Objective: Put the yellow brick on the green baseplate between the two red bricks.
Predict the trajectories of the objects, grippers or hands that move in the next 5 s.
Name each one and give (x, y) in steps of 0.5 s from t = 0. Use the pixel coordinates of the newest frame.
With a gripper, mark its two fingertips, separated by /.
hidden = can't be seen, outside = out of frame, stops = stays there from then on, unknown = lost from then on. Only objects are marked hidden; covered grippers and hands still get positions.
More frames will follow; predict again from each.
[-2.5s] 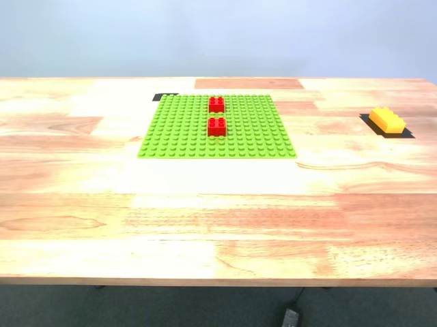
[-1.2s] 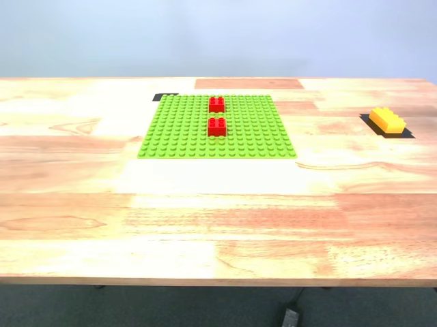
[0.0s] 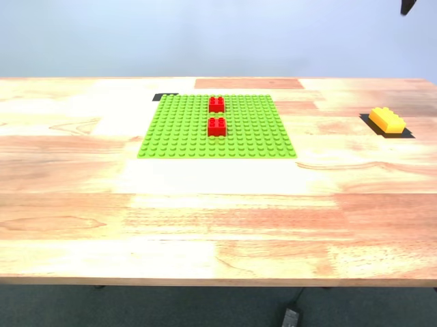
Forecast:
yellow brick: (387, 121) (387, 121) (387, 121) (387, 121) (384, 100) (317, 74) (249, 47) (229, 64) (221, 93) (218, 111) (218, 112)
black robot gripper: (404, 14)/(436, 15) (382, 89)/(414, 88) (374, 123)/(404, 121) (374, 126)/(397, 119) (373, 104)/(394, 97) (309, 80)/(323, 72) (246, 56)/(252, 48) (227, 74)/(231, 65) (220, 103)/(222, 93) (218, 121)/(219, 110) (217, 122)/(218, 111)

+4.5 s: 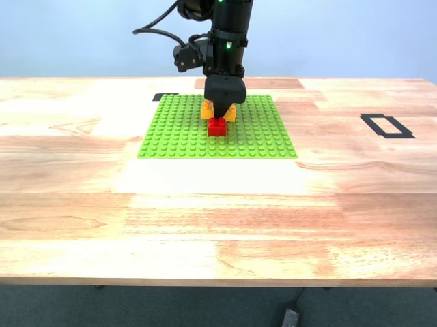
black robot gripper: (218, 121)/(219, 110) (217, 122)/(218, 111) (217, 122)/(218, 112) (217, 121)/(218, 111) (216, 114)/(218, 105) (216, 97)/(218, 93) (218, 108)/(219, 106) (216, 111)/(217, 108) outside outside outside

